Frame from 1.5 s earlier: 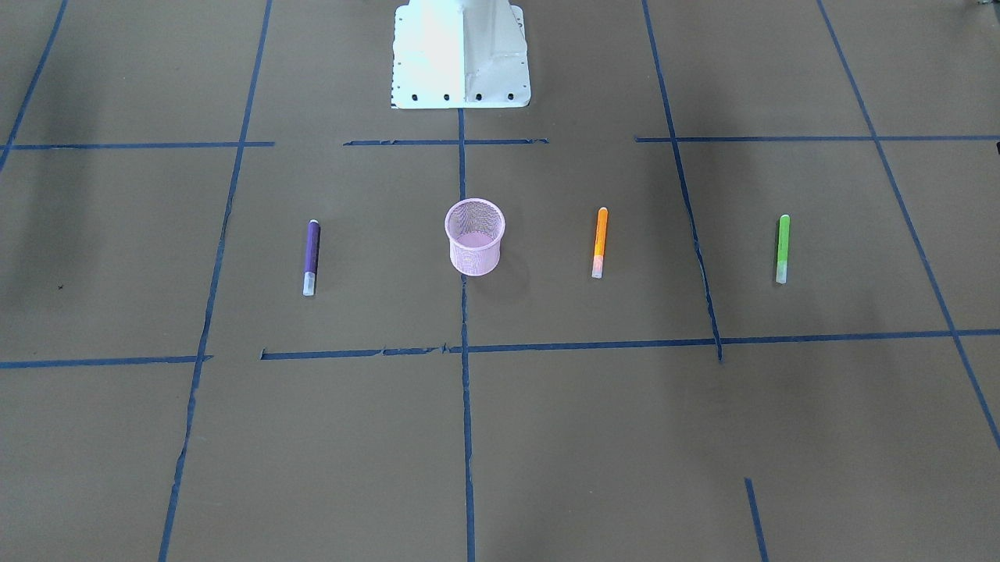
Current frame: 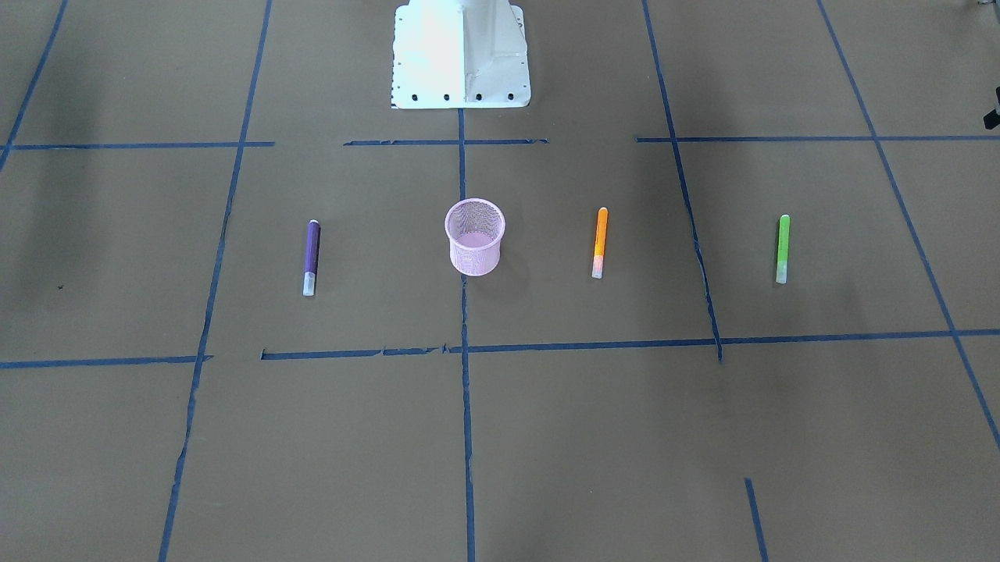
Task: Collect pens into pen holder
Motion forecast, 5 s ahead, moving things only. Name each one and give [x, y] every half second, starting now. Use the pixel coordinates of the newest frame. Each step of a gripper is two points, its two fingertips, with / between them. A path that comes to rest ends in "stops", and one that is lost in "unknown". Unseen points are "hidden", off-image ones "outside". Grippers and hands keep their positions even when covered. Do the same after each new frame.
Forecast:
green highlighter pen: [783, 248] [783, 248] [783, 248] [783, 248] [783, 248] [783, 249] [783, 250] [783, 251] [758, 246] [672, 229] [550, 205]
robot's left gripper: outside/[987, 126] outside/[962, 129] [939, 179]/[888, 157] [857, 237]/[809, 219] [821, 257]/[774, 239] [808, 261]/[769, 246] [801, 262]/[770, 250] [790, 260]/[779, 256] [766, 260]/[757, 256] [666, 234]/[656, 230] [523, 212]/[513, 208]

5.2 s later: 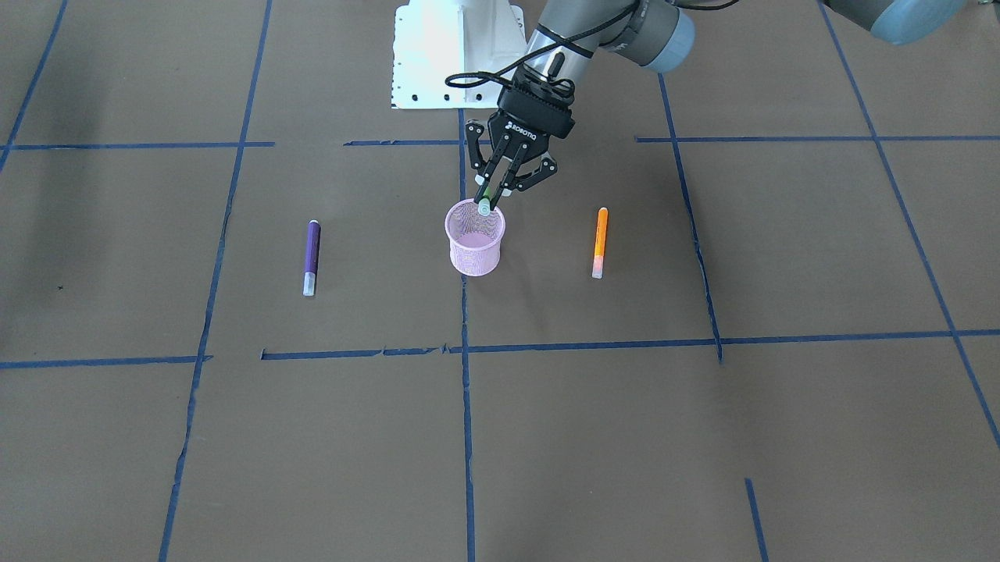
green highlighter pen: [489, 194] [483, 209] [481, 219] [480, 226] [479, 233] stops
robot's left gripper: [490, 208]/[480, 203] [483, 222]/[472, 218] [497, 230]/[458, 215] [509, 224]/[468, 206] [583, 231]/[543, 214] [606, 226]/[566, 211] [605, 225]/[565, 209] [605, 226]/[566, 210] [606, 226]/[566, 210] [605, 224]/[565, 207] [603, 220]/[563, 203]

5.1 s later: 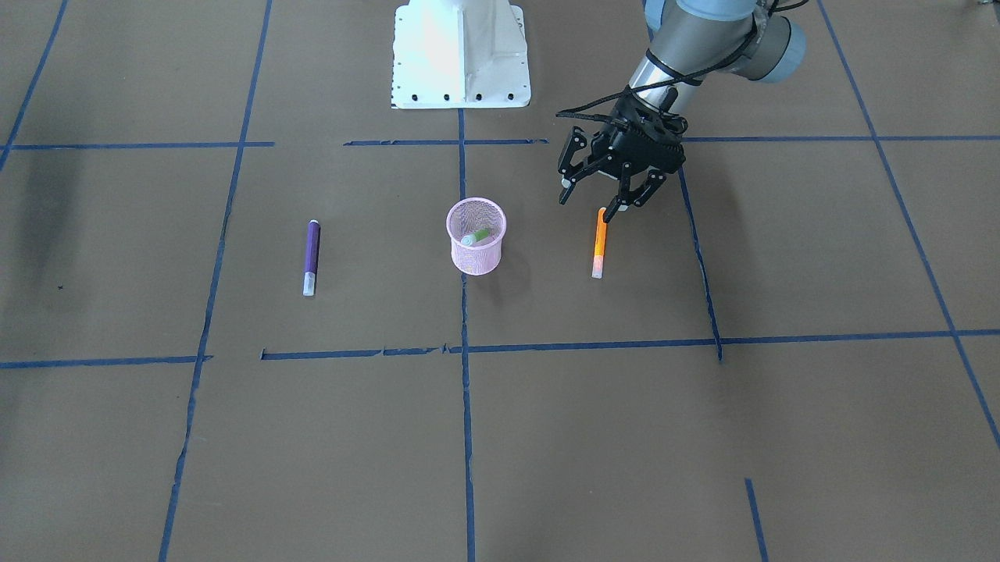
yellow highlighter pen: hidden hidden [259, 206] [335, 205] [396, 210] [450, 219] [476, 236] stops
robot's left gripper: [603, 220]/[563, 202] [603, 220]/[563, 203] [607, 224]/[567, 207] [618, 230]/[579, 215] [624, 231]/[584, 218] [623, 232]/[583, 218] [622, 238]/[583, 225] [617, 250]/[582, 240] [617, 256]/[587, 249] [610, 255]/[595, 252] [597, 253]/[588, 251]
robot's right gripper: outside [82, 231]/[70, 235] [204, 211]/[192, 214] [358, 202]/[346, 205] [436, 202]/[424, 206] [453, 221]/[442, 223] [472, 214]/[433, 221] [483, 161]/[426, 181] [415, 159]/[362, 178] [384, 159]/[331, 176] [372, 155]/[320, 173]

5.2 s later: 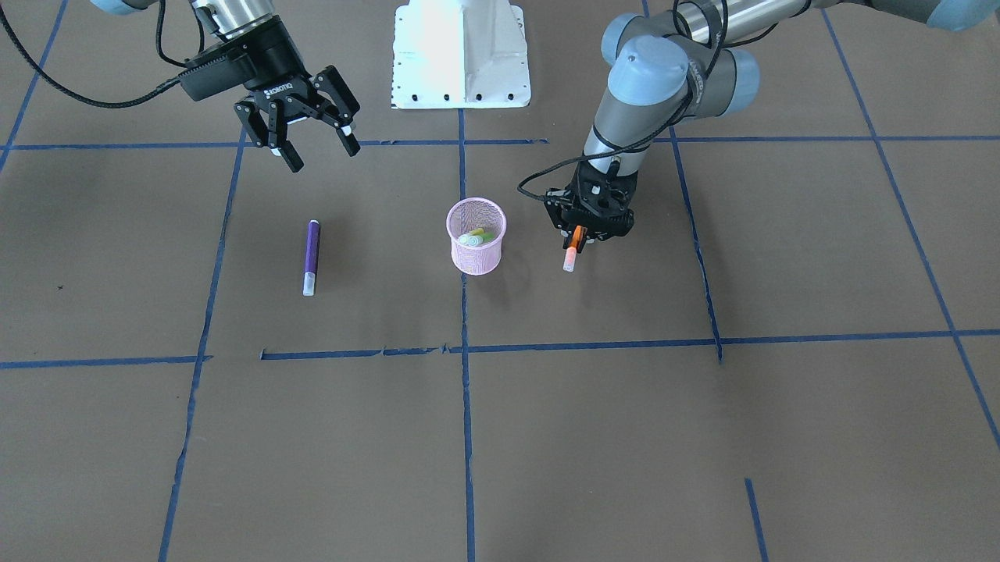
orange highlighter pen: [577, 239] [523, 229] [486, 222] stops
robot's left gripper: [576, 248]/[566, 246] [520, 247]/[510, 243] [484, 233]/[475, 228] [482, 234]/[472, 229] [491, 237]/[465, 223] [503, 237]/[466, 216] [576, 258]/[539, 239] [676, 266]/[640, 249] [714, 261]/[679, 244] [715, 254]/[680, 236] [737, 249]/[698, 227]
robot's right gripper: [355, 154]/[303, 170] [342, 155]/[290, 170] [340, 161]/[288, 175] [339, 167]/[287, 179] [339, 167]/[286, 179] [335, 191]/[283, 200] [341, 233]/[286, 235] [339, 259]/[283, 261] [336, 261]/[282, 262] [341, 257]/[290, 259] [337, 256]/[297, 257]

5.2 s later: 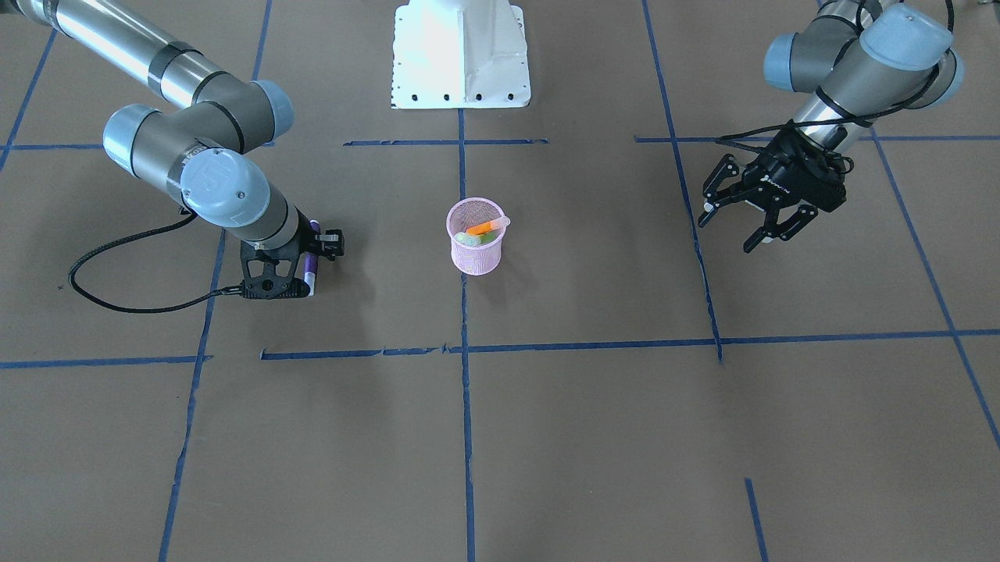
purple highlighter pen: [311, 258] [313, 256] [316, 255] [356, 222] [401, 190] [437, 173] [449, 197] [461, 220] [470, 239] stops
robot's left gripper: [742, 249]/[701, 225] [743, 248]/[701, 225] [743, 248]/[701, 224] [766, 250]/[723, 226] [833, 262]/[786, 239] [910, 268]/[858, 246] [925, 263]/[871, 241] [926, 264]/[871, 241] [926, 264]/[870, 241] [928, 262]/[872, 240] [937, 260]/[878, 237]
robot's right gripper: [335, 256]/[298, 258] [330, 259]/[301, 260] [324, 257]/[315, 257] [363, 226]/[353, 226] [420, 191]/[409, 192] [452, 168]/[441, 171] [458, 193]/[447, 195] [461, 201]/[448, 203] [485, 187]/[434, 195] [472, 188]/[410, 202] [365, 220]/[304, 231]

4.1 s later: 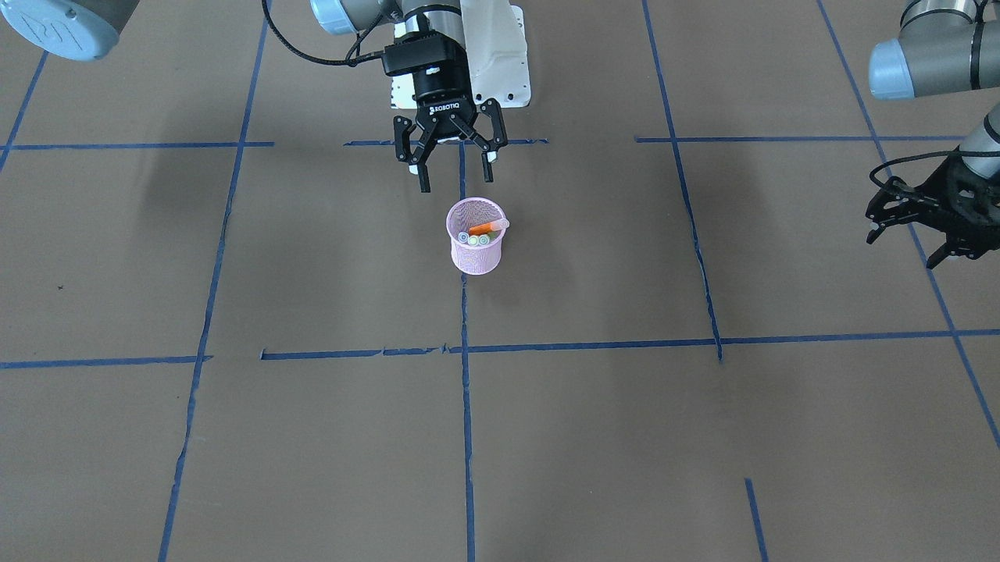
robot's left gripper: [926, 264]/[871, 241] [928, 262]/[872, 239] [939, 259]/[880, 236] [971, 242]/[909, 223] outside/[949, 200] outside/[950, 184] outside/[947, 179] outside/[988, 171] outside/[994, 155] outside/[998, 151] outside/[995, 144]
robot's right gripper: [489, 184]/[432, 194] [463, 190]/[401, 205] [347, 224]/[285, 235] [167, 246]/[101, 261] outside outside outside outside outside outside outside

